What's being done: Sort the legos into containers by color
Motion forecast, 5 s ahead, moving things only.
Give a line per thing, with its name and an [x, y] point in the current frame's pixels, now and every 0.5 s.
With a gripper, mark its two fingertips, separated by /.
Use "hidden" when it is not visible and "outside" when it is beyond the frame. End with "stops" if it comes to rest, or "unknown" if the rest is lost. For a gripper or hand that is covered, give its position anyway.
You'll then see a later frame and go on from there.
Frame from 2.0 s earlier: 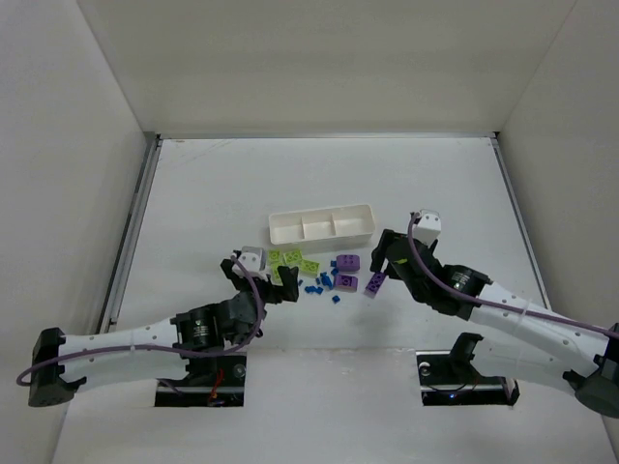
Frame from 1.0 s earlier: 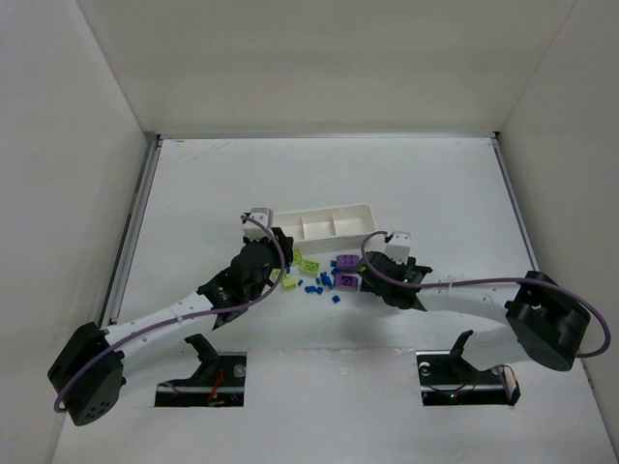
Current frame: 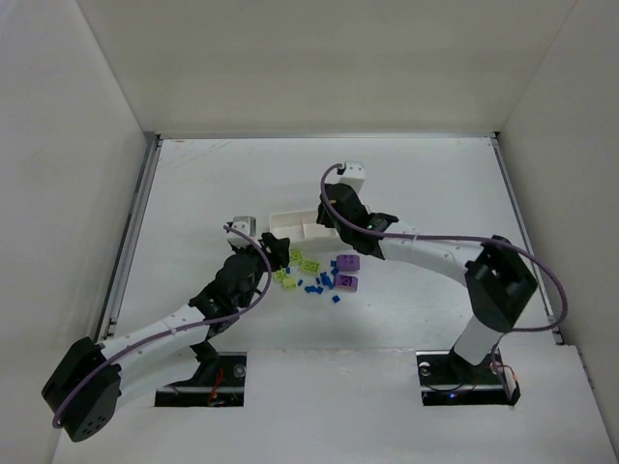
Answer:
rounded purple lego brick: [348, 262] [348, 262] [348, 262] hidden hidden hidden hidden hidden hidden hidden [315, 232]
robot's left gripper: [268, 238]/[286, 237] [270, 240]/[288, 239] [283, 247]/[304, 249] [335, 250]/[365, 262] [334, 255]/[363, 263] [334, 258]/[361, 264] [336, 258]/[359, 263] [331, 233]/[356, 236] [300, 223]/[323, 223] [300, 224]/[330, 225] [277, 222]/[303, 220]
robot's right gripper: [321, 208]/[331, 208] [310, 212]/[322, 212] [320, 217]/[337, 216] [379, 231]/[404, 236] [393, 229]/[416, 239] [392, 228]/[413, 238] [391, 228]/[412, 238] [391, 228]/[412, 238] [380, 237]/[402, 244] [364, 241]/[389, 243] [334, 271]/[355, 264]

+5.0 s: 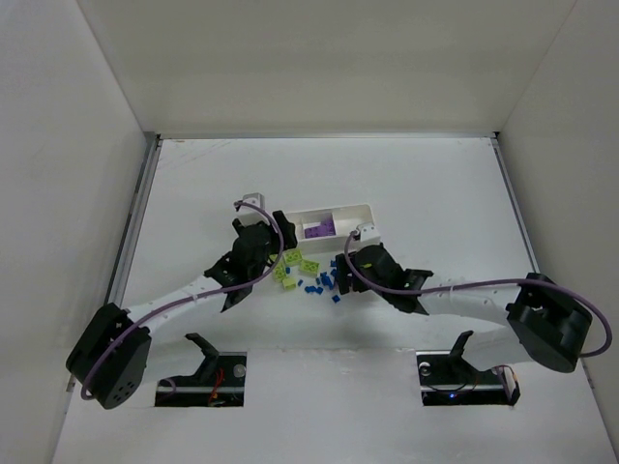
purple lego brick with black mark: [346, 282] hidden hidden [330, 214] hidden hidden [310, 221] stops
robot's left gripper: [268, 228]/[293, 224] [267, 229]/[290, 224] [265, 230]/[288, 224] [265, 231]/[283, 226] [264, 231]/[281, 225] [263, 230]/[281, 225] [263, 230]/[281, 225] [261, 230]/[278, 225] [258, 228]/[269, 223] [253, 229]/[265, 224] [253, 229]/[265, 224]
robot's right gripper: [336, 278]/[360, 270] [336, 285]/[359, 275] [343, 279]/[352, 275] [343, 249]/[353, 247] [318, 217]/[327, 215] [314, 215]/[324, 213] [309, 220]/[325, 216] [311, 223]/[319, 221] [280, 285]/[299, 274] [279, 286]/[295, 277] [284, 277]/[293, 273]

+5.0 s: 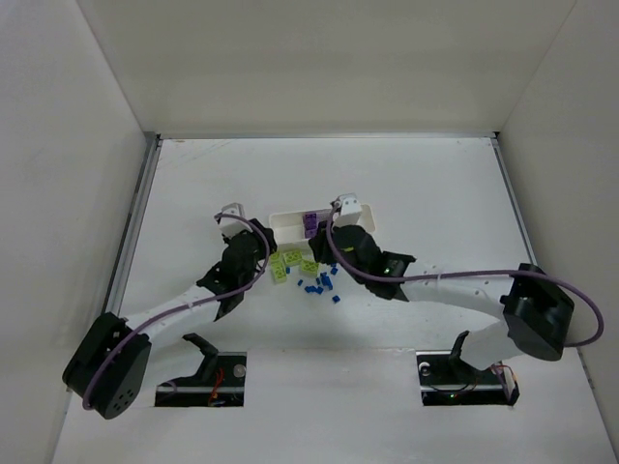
long lime green lego brick: [279, 272] hidden hidden hidden hidden hidden hidden hidden [360, 226] stops
robot's left gripper: [258, 233]/[270, 229] [265, 256]/[277, 254] [268, 273]/[284, 273] [272, 273]/[287, 272] [275, 270]/[287, 269] [326, 231]/[338, 232] [352, 219]/[364, 220] [330, 226]/[344, 228] [268, 256]/[283, 255] stops
robot's right gripper: [310, 240]/[320, 238] [320, 223]/[330, 221] [346, 212]/[366, 212] [345, 218]/[365, 217] [350, 232]/[365, 230] [386, 220]/[394, 221] [390, 219]/[400, 222] [390, 218]/[399, 221] [387, 221]/[397, 223] [382, 225]/[392, 227] [378, 226]/[388, 228]

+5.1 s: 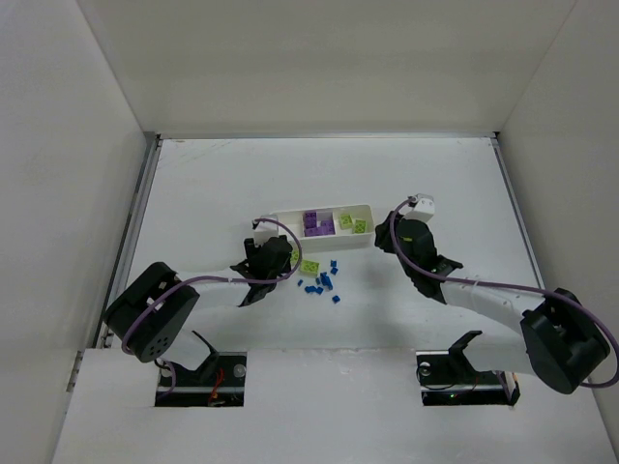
robot's left gripper: [263, 256]/[281, 255] [261, 248]/[279, 246] [269, 249]/[277, 248] [317, 217]/[326, 217] [349, 216]/[367, 218] [304, 244]/[321, 246] [283, 255]/[309, 256] [285, 255]/[307, 256] [288, 251]/[304, 251] [310, 232]/[327, 233] [338, 218]/[360, 221]
robot's right gripper: [377, 226]/[387, 228] [374, 227]/[384, 229] [373, 227]/[383, 229] [387, 219]/[397, 221] [390, 219]/[400, 222] [387, 222]/[397, 225] [379, 227]/[390, 230] [376, 228]/[386, 229] [373, 227]/[383, 229] [373, 225]/[384, 227] [379, 219]/[389, 222]

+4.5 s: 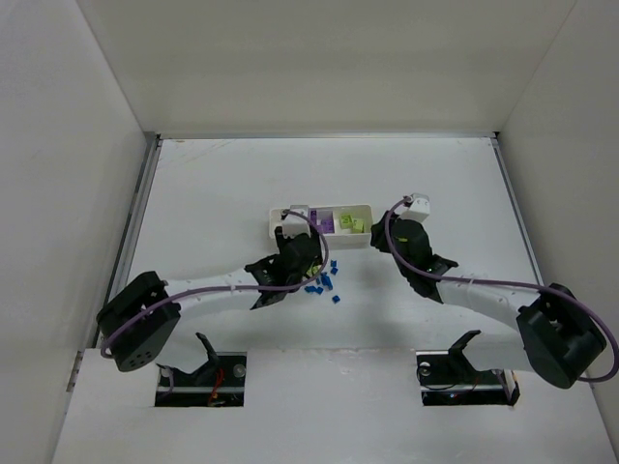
small square blue lego: [319, 290] [319, 290] [319, 290] [319, 290] [319, 290] [319, 290] [324, 316] [329, 339] stops
tiny blue lego: [318, 280] hidden hidden hidden hidden [318, 280] [307, 311] [298, 338] hidden hidden hidden
robot's left gripper: [299, 241]/[316, 241] [340, 219]/[358, 221] [322, 234]/[340, 237] [295, 268]/[318, 269] [295, 270]/[315, 269] [299, 269]/[314, 267] [303, 268]/[315, 266] [305, 260]/[312, 258] [299, 259]/[311, 257] [302, 268]/[310, 267] [304, 267]/[307, 266]

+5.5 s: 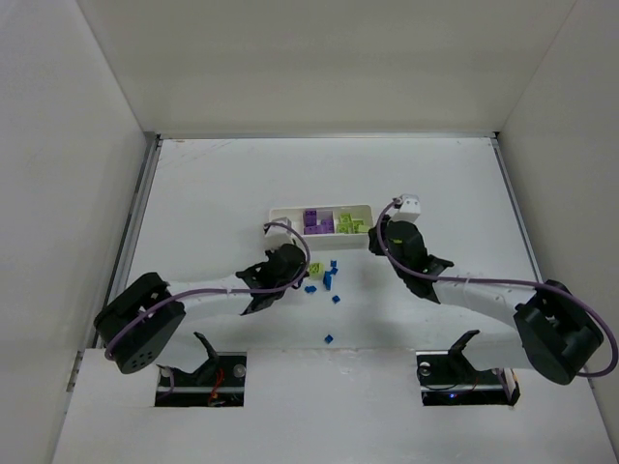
rectangular lime green lego brick: [312, 268] [312, 270] hidden hidden hidden hidden hidden hidden [349, 221] stops
robot's left gripper: [301, 260]/[304, 259] [275, 241]/[283, 238] [252, 241]/[262, 236] [250, 239]/[260, 234] [249, 240]/[259, 234] [250, 240]/[259, 235] [251, 241]/[261, 236] [253, 247]/[262, 244] [248, 260]/[257, 257] [245, 288]/[258, 285] [248, 288]/[260, 286]
robot's right gripper: [369, 231]/[373, 231] [310, 278]/[325, 266] [305, 278]/[321, 262] [312, 277]/[326, 262] [313, 273]/[322, 262] [313, 254]/[321, 246] [348, 217]/[358, 213] [346, 217]/[360, 213] [357, 225]/[359, 225] [349, 238]/[355, 237] [347, 240]/[353, 238]

